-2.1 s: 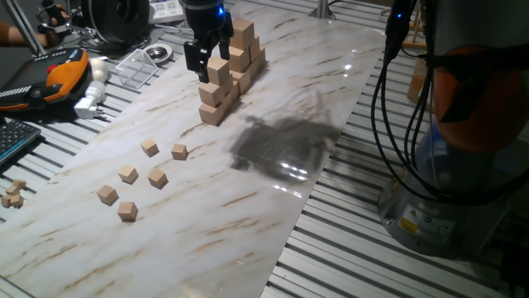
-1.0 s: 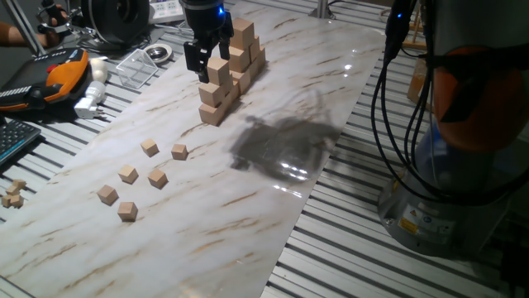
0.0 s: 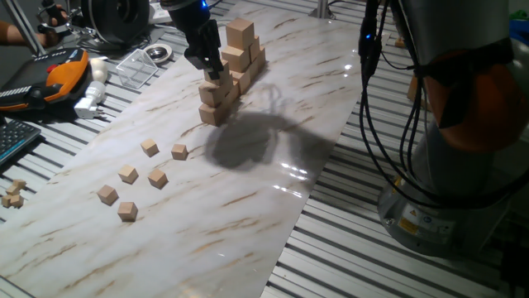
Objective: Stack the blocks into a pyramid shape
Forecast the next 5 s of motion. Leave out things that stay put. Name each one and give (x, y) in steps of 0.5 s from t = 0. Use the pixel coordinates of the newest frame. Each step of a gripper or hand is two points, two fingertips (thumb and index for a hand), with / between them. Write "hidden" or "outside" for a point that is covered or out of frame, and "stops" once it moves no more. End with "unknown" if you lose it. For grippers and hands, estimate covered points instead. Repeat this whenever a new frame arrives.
human hand: (56, 21)/(63, 12) (56, 21)/(63, 12) (53, 18)/(60, 10) (39, 7)/(47, 3) outside outside outside outside outside outside outside
gripper: (215, 77)/(219, 70) (217, 73)/(217, 73) (217, 73)/(217, 73) (217, 74)/(217, 74) (216, 74)/(216, 74) (207, 81)/(207, 81) (180, 107)/(186, 99) (163, 131)/(174, 118) (164, 155)/(176, 142) (165, 155)/(178, 143) (161, 154)/(181, 137)

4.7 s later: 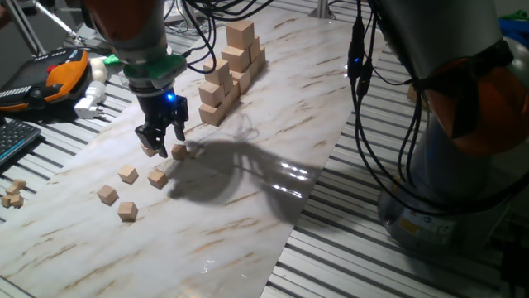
gripper: (164, 153)/(179, 140) (160, 153)/(181, 138) (149, 166)/(173, 151) (137, 187)/(162, 171) (136, 189)/(160, 172) (138, 191)/(158, 170) (126, 193)/(147, 173) (104, 209)/(125, 186) (97, 217)/(116, 192) (109, 216)/(121, 196) (115, 215)/(125, 198)

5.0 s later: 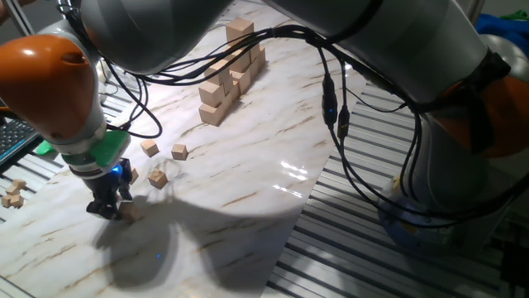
small wooden cube: (128, 211) (132, 208) (141, 199) (147, 190) (153, 181) (160, 175) (168, 173) (167, 173) (164, 174) (162, 175) (165, 170)
small wooden cube: (158, 179) (158, 179) (158, 179) (161, 175) (164, 171) (167, 167) (172, 164) stops
gripper: (115, 215)/(125, 198) (120, 209)/(125, 198) (130, 201)/(134, 191) (138, 192)/(141, 182) (143, 185)/(146, 175) (152, 179)/(155, 169) (160, 177)/(163, 167) (157, 178)/(160, 168) (154, 177)/(158, 167) stops

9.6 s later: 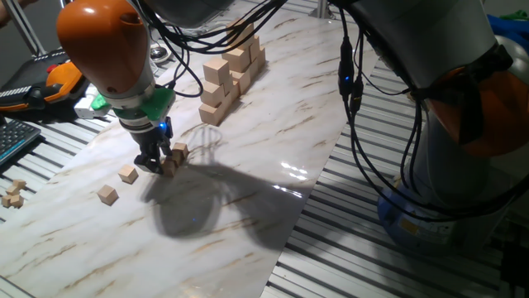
gripper: (158, 170)/(166, 154) (156, 171)/(165, 155) (156, 169)/(164, 153) (157, 166)/(165, 151) (155, 169)/(163, 153) (156, 169)/(164, 153) (157, 167)/(165, 152) (156, 167)/(164, 151) (144, 171)/(154, 156) (125, 180)/(138, 165) (109, 194)/(125, 179)

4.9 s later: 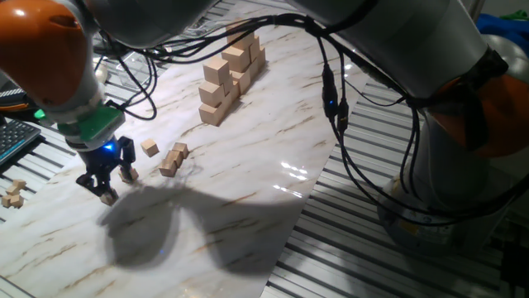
small wooden cube: (107, 195) (107, 195) (107, 195) (107, 195) (107, 195) (108, 195) (108, 195) (120, 175) (134, 157) (152, 147) (165, 145)
gripper: (111, 193)/(127, 177) (108, 196)/(124, 180) (110, 196)/(124, 180) (104, 198)/(119, 182) (96, 202)/(110, 185) (97, 201)/(112, 185) (101, 198)/(109, 189) (113, 181)/(121, 173) (128, 160)/(135, 152) (149, 149)/(155, 141) (160, 147)/(166, 139)

